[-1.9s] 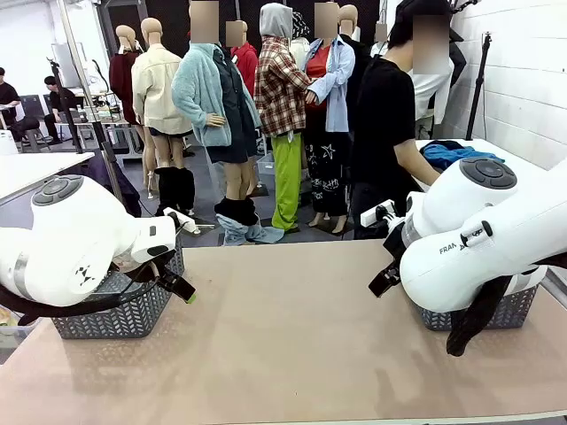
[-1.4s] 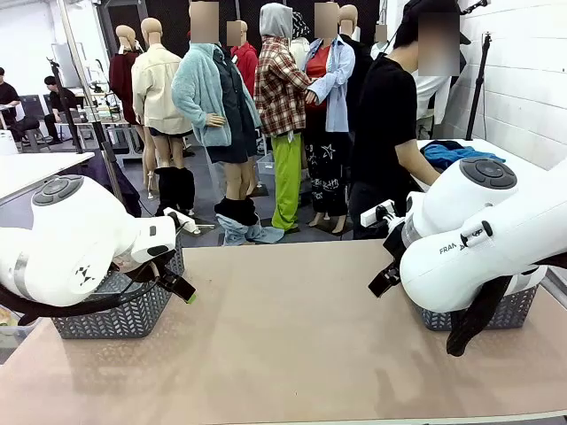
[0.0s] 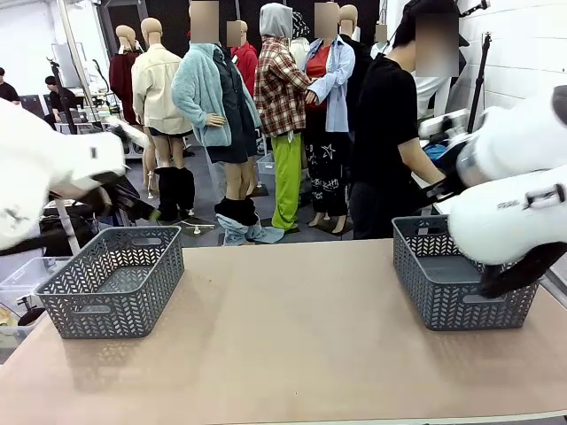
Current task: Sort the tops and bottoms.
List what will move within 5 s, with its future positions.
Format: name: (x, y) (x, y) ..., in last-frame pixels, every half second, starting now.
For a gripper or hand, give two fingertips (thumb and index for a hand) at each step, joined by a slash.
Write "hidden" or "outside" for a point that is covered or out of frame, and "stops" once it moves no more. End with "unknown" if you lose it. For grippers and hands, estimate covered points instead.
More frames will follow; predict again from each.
white perforated plastic basket: hidden (459, 172) (459, 172) (450, 173) (428, 171) (411, 169) (390, 171) (346, 181) (301, 190) (285, 204) (289, 221)
bright blue garment: (462, 158) (462, 158) (462, 158) (452, 158) (432, 156) (418, 151) (399, 153) (350, 162) (301, 171) (282, 192) (282, 221)
navy garment: (446, 153) (446, 153) (446, 153) (438, 153) (426, 153) (425, 154) (410, 160) (363, 171) (316, 183) (301, 204) (309, 230)
bright blue garment: hidden hidden hidden hidden hidden hidden hidden hidden (285, 163) (285, 174) (283, 193)
hand on the left: outside (470, 176)/(478, 182) (470, 176)/(478, 182) (462, 175)/(470, 180) (431, 169)/(444, 174) (402, 163)/(417, 168) (368, 162)/(382, 170) (318, 167)/(323, 178) (269, 172)/(263, 185) (245, 186)/(237, 202) (238, 208)/(233, 225)
hand on the right: outside outside outside (416, 157)/(425, 162) (403, 157)/(412, 162) outside outside outside (338, 180)/(328, 194) (342, 191)/(336, 207) (350, 210)/(350, 228)
robot's left gripper: (155, 216)/(124, 197) (45, 197)/outside (3, 240)/outside outside stops
robot's right gripper: (455, 192)/(415, 206) outside/(529, 186) outside outside stops

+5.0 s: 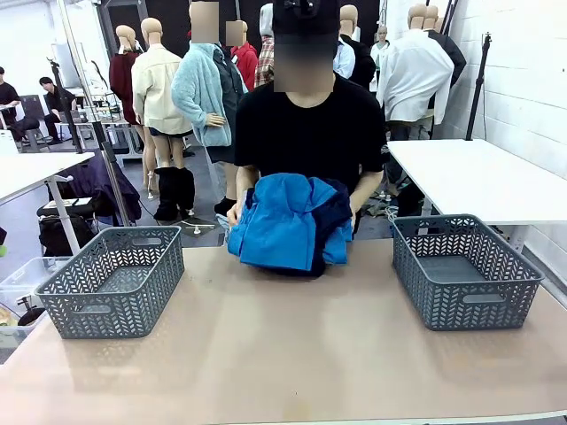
white perforated plastic basket: (289, 221) (286, 233) (283, 253) (281, 274) (279, 257) (280, 199) (290, 196) (301, 194) (294, 199) (294, 205) (296, 207)
bright blue garment: (282, 221) (277, 241) (280, 261) (282, 282) stops
navy garment: (309, 230) (310, 231) (304, 268) (299, 305) stops
bright blue garment: (283, 193) (273, 211) (267, 263) (261, 314) stops
hand on the left: (238, 208)/(233, 225) (227, 233)/(224, 254) (223, 249)/(220, 268) (219, 266)/(215, 282) (226, 235)/(217, 256) (224, 218)/(229, 231) (240, 200)/(240, 216) (256, 182)/(251, 201) (251, 182)/(243, 199) (246, 186)/(241, 204) (246, 189)/(242, 207)
hand on the right: (350, 210)/(350, 228) (353, 236)/(355, 256) (348, 249)/(351, 269) (343, 263)/(347, 282) (335, 230)/(343, 256) (340, 205)/(337, 221) (343, 190)/(344, 208) (347, 176)/(352, 194) (340, 179)/(345, 197) (339, 182)/(346, 200) (339, 184)/(348, 201)

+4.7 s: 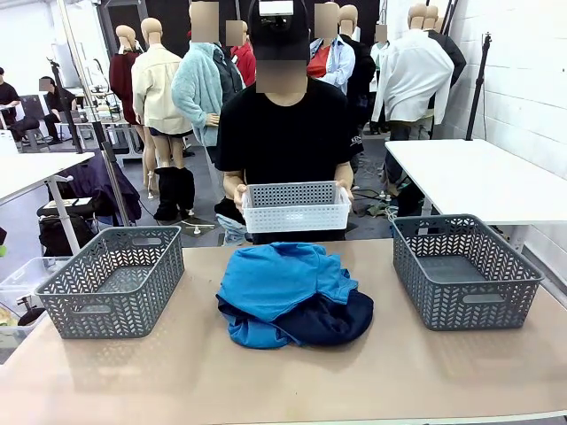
white perforated plastic basket: (296, 207) (296, 207) (301, 208) (338, 199) (379, 178) (408, 164) (442, 167) (461, 168) stops
hand on the left: (245, 189)/(242, 206) (246, 189)/(242, 207) (251, 189)/(249, 208) (293, 187)/(301, 201) (361, 168)/(375, 179) (415, 154)/(424, 163) (464, 159)/(472, 167) (481, 166)/(488, 175) (454, 170)/(461, 180) (428, 175)/(434, 184) (387, 189)/(391, 199)
hand on the right: (339, 183)/(348, 201) (339, 184)/(347, 201) (341, 185)/(349, 201) (361, 174)/(373, 188) (384, 156)/(403, 165) (384, 147)/(396, 152) (424, 146)/(436, 151) (444, 148)/(459, 156) (432, 154)/(442, 162) (420, 160)/(426, 168) (401, 179)/(406, 188)

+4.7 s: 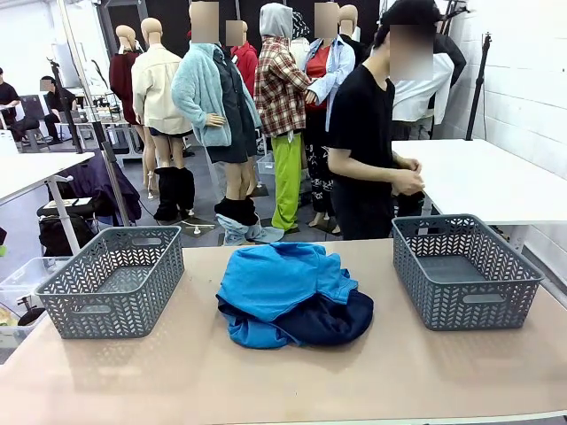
hand on the left: (417, 176)/(423, 186) (367, 198)/(370, 208) (317, 220)/(316, 231) (267, 242)/(262, 253) (261, 246)/(258, 258) (244, 250)/(240, 262) (237, 250)/(233, 262) (237, 249)/(233, 262) (239, 249)/(235, 261) stops
hand on the right: (415, 163)/(419, 171) (392, 190)/(397, 199) (370, 217)/(374, 228) (348, 243)/(352, 256) (361, 244)/(364, 257) (347, 245)/(351, 258) (340, 245)/(343, 257) stops
robot's left gripper: outside outside outside outside outside outside (36, 224)/outside (152, 238)/(128, 210) (192, 261)/(174, 231) (193, 252)/(174, 223) (242, 252)/(229, 226)

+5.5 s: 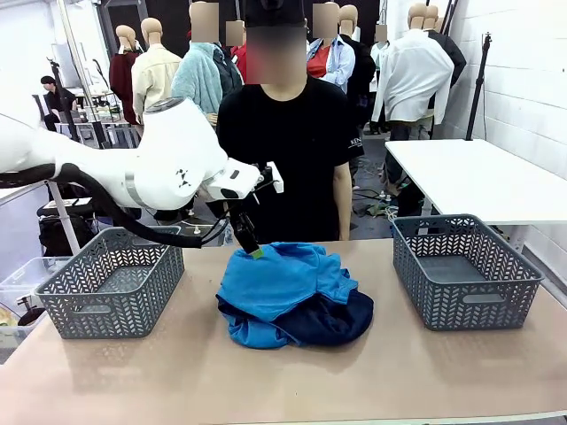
bright blue garment: (282, 279) (282, 279) (282, 279) (282, 278) (282, 272) (283, 266) (283, 253) (280, 232) (278, 210) (274, 165) (270, 131)
hand on the left: (243, 248)/(239, 260) (243, 248)/(239, 260) (243, 248)/(239, 260) (243, 248)/(239, 260) (243, 248)/(240, 260) (243, 248)/(240, 260) (243, 248)/(240, 260) (242, 247)/(239, 259) (241, 246)/(237, 259) (243, 246)/(236, 258) (237, 231)/(227, 243)
robot's left gripper: (259, 258)/(252, 232) (257, 277)/(256, 253) (257, 281)/(255, 257) (258, 279)/(256, 263) (260, 273)/(259, 268) (260, 267)/(260, 264) (259, 240)/(259, 237) (257, 228)/(257, 224) (252, 164)/(251, 160) (239, 75)/(238, 71) (235, 53)/(234, 49)

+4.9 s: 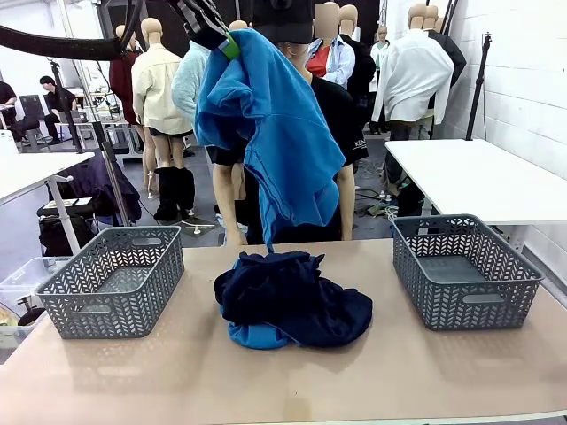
bright blue garment: (271, 129) (268, 137) (268, 137) (268, 137) (268, 137) (268, 137) (229, 102) (177, 111) (132, 167) (88, 223) (86, 225)
hand on the left: (245, 245)/(235, 257) (205, 174)/(194, 188) (144, 197)/(133, 219) (140, 194)/(126, 216) (133, 199)/(119, 220) (135, 199)/(122, 221) (148, 192)/(134, 214) (155, 187)/(141, 209) (156, 187)/(143, 207) stops
robot's left gripper: (234, 52)/(233, 47) (238, 57)/(237, 52) (238, 57)/(236, 52) (238, 57)/(236, 52) (238, 57)/(236, 52) (238, 57)/(236, 52) (211, 28)/(209, 23) outside (31, 126)/(27, 122) (61, 159)/(57, 156) (60, 160)/(55, 158)

